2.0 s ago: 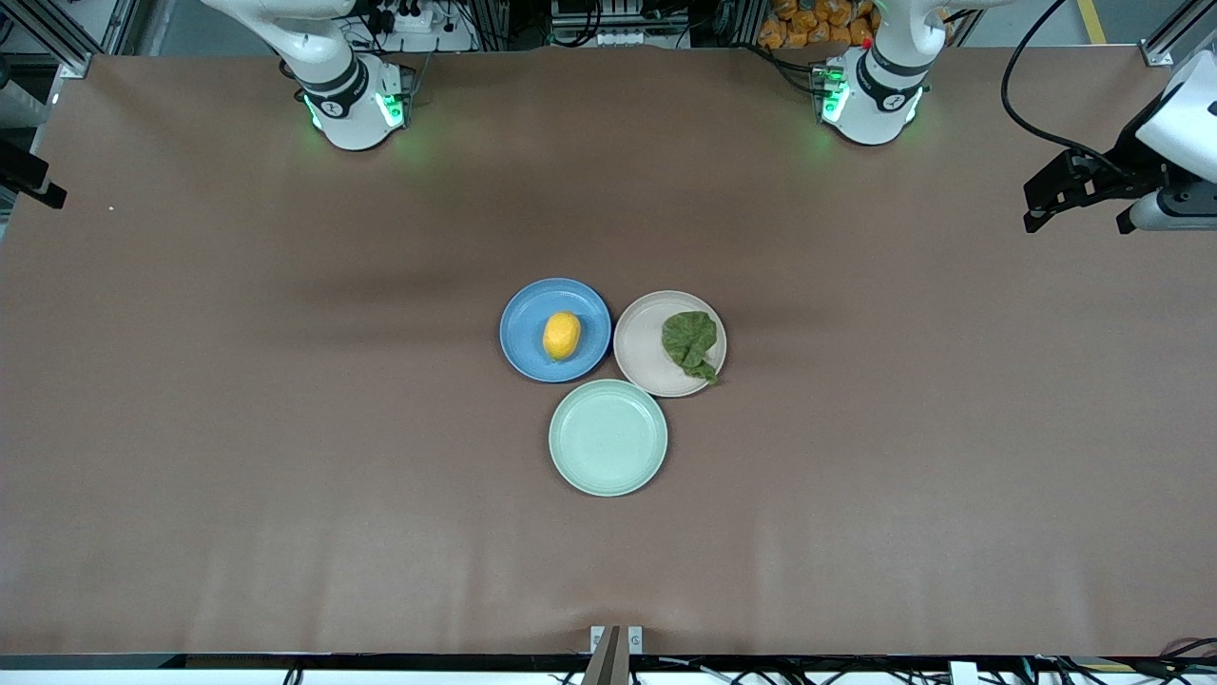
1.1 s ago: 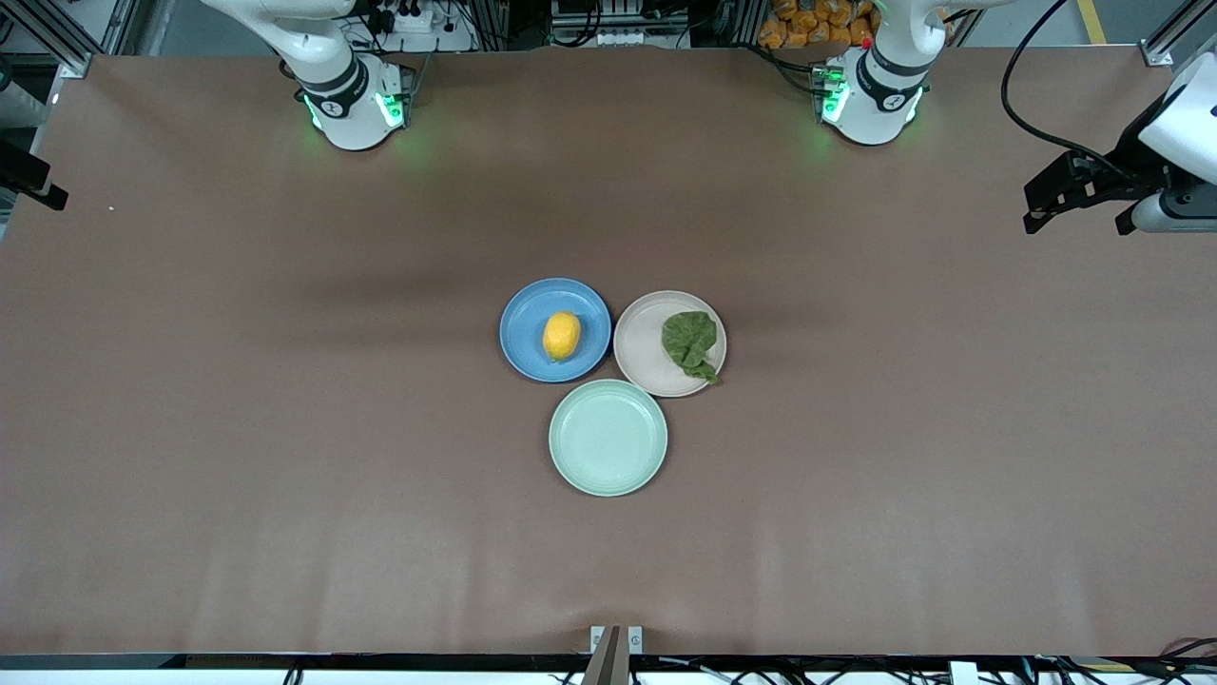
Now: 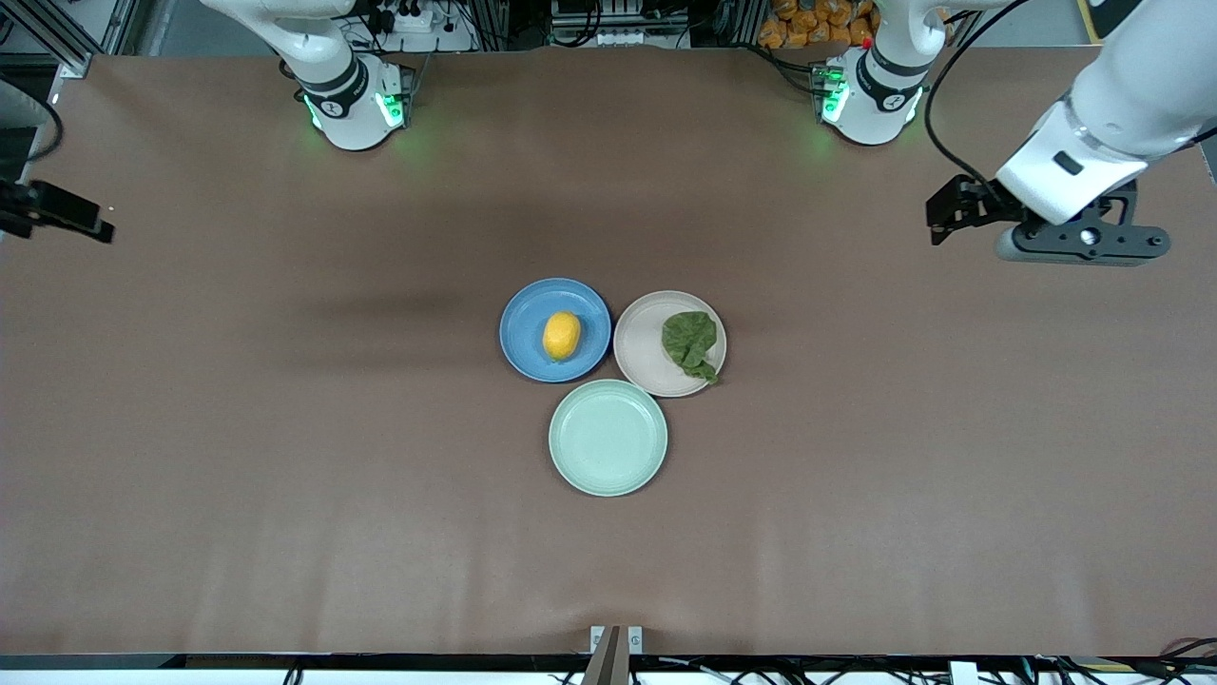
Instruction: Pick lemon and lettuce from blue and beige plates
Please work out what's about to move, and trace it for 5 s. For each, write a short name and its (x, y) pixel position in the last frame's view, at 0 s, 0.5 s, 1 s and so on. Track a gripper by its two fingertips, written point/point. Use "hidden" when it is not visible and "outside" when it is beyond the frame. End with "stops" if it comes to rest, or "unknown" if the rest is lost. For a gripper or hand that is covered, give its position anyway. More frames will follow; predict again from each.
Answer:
yellow lemon: (561, 335) (561, 335) (561, 335) (561, 335) (561, 335) (561, 335) (561, 335) (561, 335) (560, 337) (554, 337) (530, 343)
robot's left gripper: (935, 240)/(1014, 243) (871, 256)/(945, 251) (795, 274)/(862, 262) (714, 298)/(771, 275) (673, 323)/(722, 297) (673, 345)/(718, 321) (662, 344)/(706, 323) (663, 350)/(706, 328) (663, 353)/(706, 332) (671, 352)/(700, 338) (682, 348)/(687, 345)
robot's right gripper: (39, 233)/(114, 237) (150, 260)/(221, 269) (232, 272)/(301, 277) (322, 288)/(385, 290) (400, 307)/(457, 316) (453, 325)/(503, 345) (514, 325)/(554, 354) (537, 317)/(577, 345) (545, 317)/(586, 341) (543, 325)/(571, 339) (539, 333)/(567, 347)

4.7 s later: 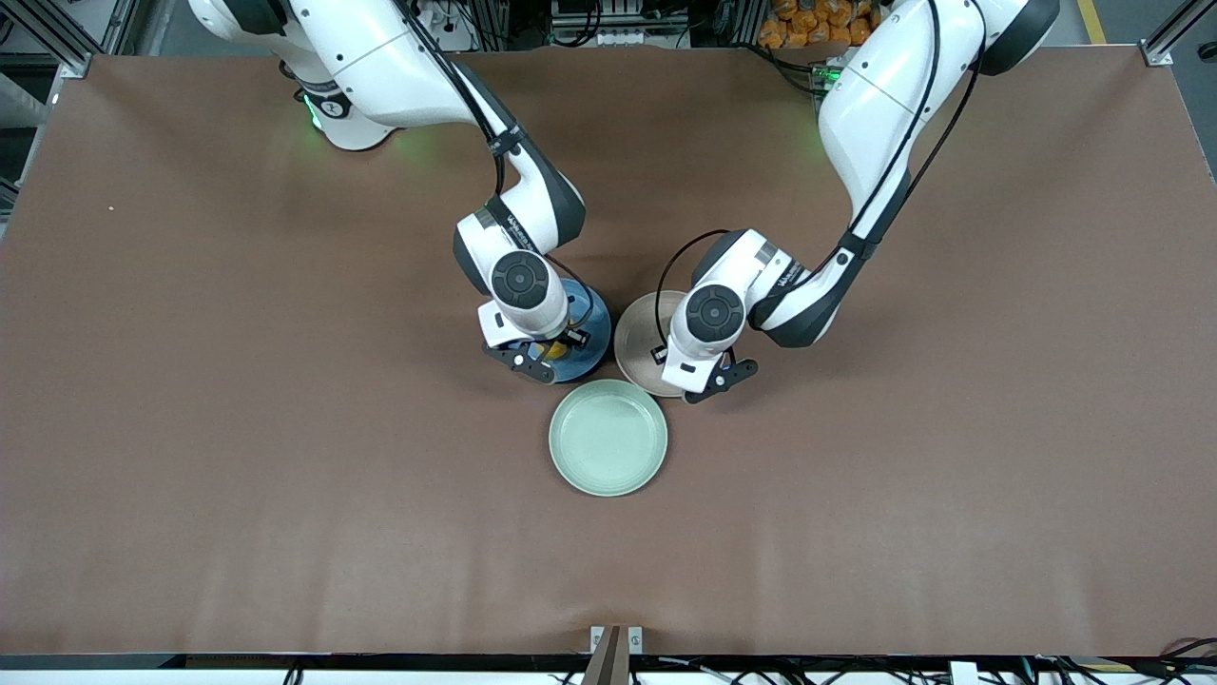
yellow lemon: (551, 339) (512, 346) (458, 352) (382, 360) (333, 376) (312, 395) (297, 401) stops
green lettuce leaf: hidden hidden hidden hidden hidden (814, 352) (875, 350) (920, 347) (892, 358) (877, 365) (881, 367)
robot's left gripper: (674, 351)/(696, 340) (684, 348)/(685, 348) (682, 355)/(683, 354) (696, 342)/(698, 341) (735, 333)/(738, 332) (797, 334)/(800, 333) (886, 334)/(888, 334) (905, 336)/(907, 336) (872, 348)/(874, 347) (862, 358)/(863, 358) (863, 359)/(867, 359)
robot's right gripper: (542, 327)/(570, 341) (520, 338)/(550, 352) (447, 343)/(480, 354) (368, 353)/(402, 361) (320, 372)/(355, 376) (297, 391)/(331, 390) (268, 404)/(302, 401) (260, 405)/(306, 400) (253, 398)/(304, 393) (248, 376)/(299, 370) (241, 332)/(295, 326)

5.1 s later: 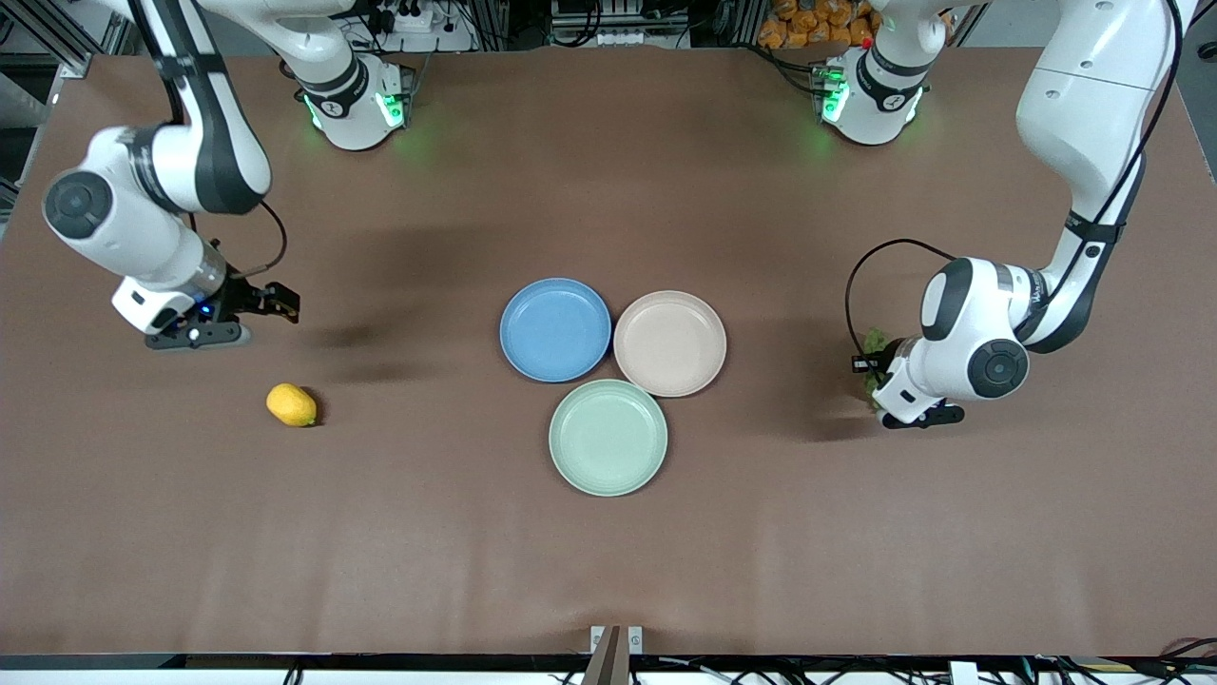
robot's left gripper: (866, 360)/(872, 359) (857, 367)/(898, 362) (900, 363)/(959, 356) (935, 341)/(1002, 333) (961, 310)/(1036, 299) (976, 294)/(1054, 283) (980, 287)/(1060, 276) (981, 283)/(1062, 272) (995, 272)/(1076, 263) (999, 263)/(1078, 256) (1005, 264)/(1083, 257)
robot's right gripper: (237, 324)/(292, 318) (174, 314)/(237, 310) (90, 278)/(164, 276) (56, 238)/(132, 239) (34, 229)/(116, 233) (16, 229)/(101, 233) (13, 230)/(97, 234) (11, 233)/(96, 237) (25, 235)/(110, 237) stops

